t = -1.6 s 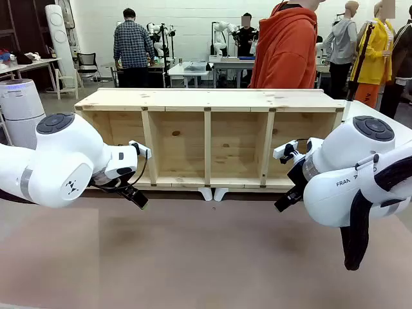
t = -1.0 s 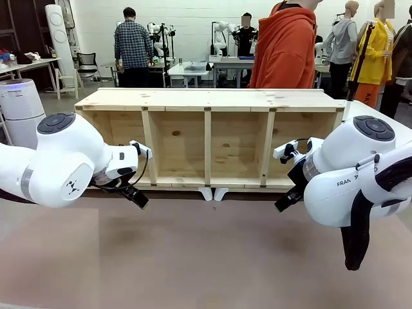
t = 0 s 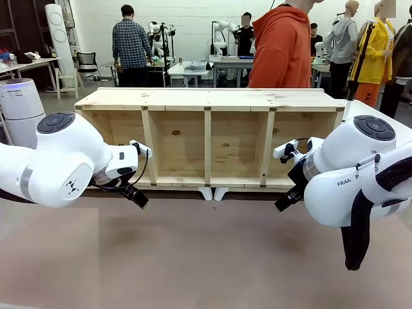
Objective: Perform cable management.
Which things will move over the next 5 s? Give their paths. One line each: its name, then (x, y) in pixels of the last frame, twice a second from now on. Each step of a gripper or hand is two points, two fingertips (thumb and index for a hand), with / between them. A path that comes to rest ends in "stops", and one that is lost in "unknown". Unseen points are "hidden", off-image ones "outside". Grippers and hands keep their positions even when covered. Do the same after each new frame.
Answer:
robot's left gripper: (145, 206)/(126, 193) (145, 206)/(126, 192) (125, 181)/(100, 170) (119, 161)/(89, 153) (112, 142)/(78, 136) (101, 122)/(68, 110) (88, 124)/(57, 113) stops
robot's right gripper: (300, 195)/(279, 209) (300, 195)/(279, 209) (305, 177)/(283, 191) (323, 152)/(296, 165) (348, 141)/(313, 153) (388, 143)/(344, 156) (398, 144)/(351, 156) stops

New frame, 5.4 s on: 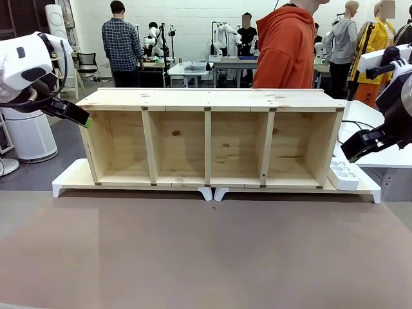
black power cable with plug: (353, 124) (353, 124) (353, 124) (353, 124) (353, 124) (353, 124) (338, 110) (342, 125) hidden hidden hidden
hand on the left: outside outside outside outside outside (342, 98)/(346, 98) (308, 59)/(310, 62) (221, 71)/(219, 76) outside outside outside

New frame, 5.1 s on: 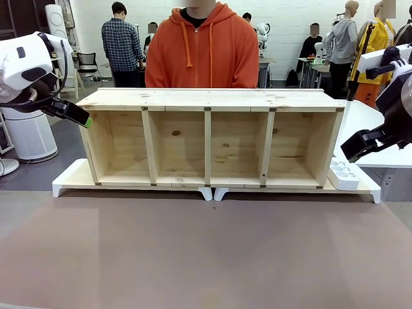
black power cable with plug: hidden hidden hidden (158, 198) (159, 209) (158, 217) (158, 220) (158, 222) stops
robot's right gripper: (398, 144)/(351, 156) (398, 144)/(351, 156) (398, 144)/(351, 156) (398, 144)/(351, 156) (398, 144)/(351, 156) (398, 144)/(351, 156) (398, 144)/(351, 156) (398, 144)/(351, 156) (398, 144)/(351, 156) (376, 132)/(333, 147) (318, 122)/(281, 138)

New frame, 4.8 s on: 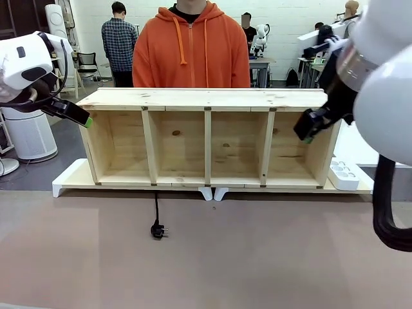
robot's right gripper: (343, 121)/(304, 138) (276, 131)/(242, 144) (233, 139)/(201, 147) (209, 158)/(178, 164) (203, 164)/(173, 169) (203, 163)/(173, 168) (198, 166)/(168, 171) (180, 172)/(151, 178) (183, 191)/(155, 198) (170, 197)/(142, 204) (172, 207)/(144, 213)

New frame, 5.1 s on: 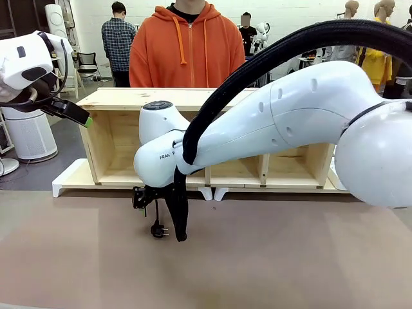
robot's right gripper: (173, 208)/(145, 214) (173, 214)/(144, 220) (173, 219)/(145, 226) (172, 225)/(151, 230) (171, 225)/(152, 229) (168, 225)/(155, 228) (163, 227)/(160, 227) stops

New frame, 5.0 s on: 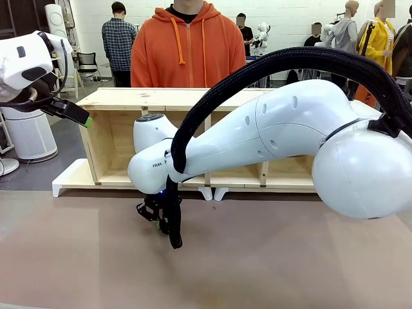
black power cable with plug: (163, 223) (158, 233) (163, 239) hidden hidden hidden hidden (203, 232) (230, 215) (257, 198) (276, 184)
robot's right gripper: (164, 226)/(159, 228) (155, 240)/(150, 242) (161, 245)/(155, 247) (187, 258)/(181, 259) (195, 259)/(188, 260) (195, 259)/(189, 260) (196, 260)/(190, 261) (223, 263)/(216, 264) (256, 241)/(249, 240) (291, 215)/(284, 212) (338, 193)/(330, 190)

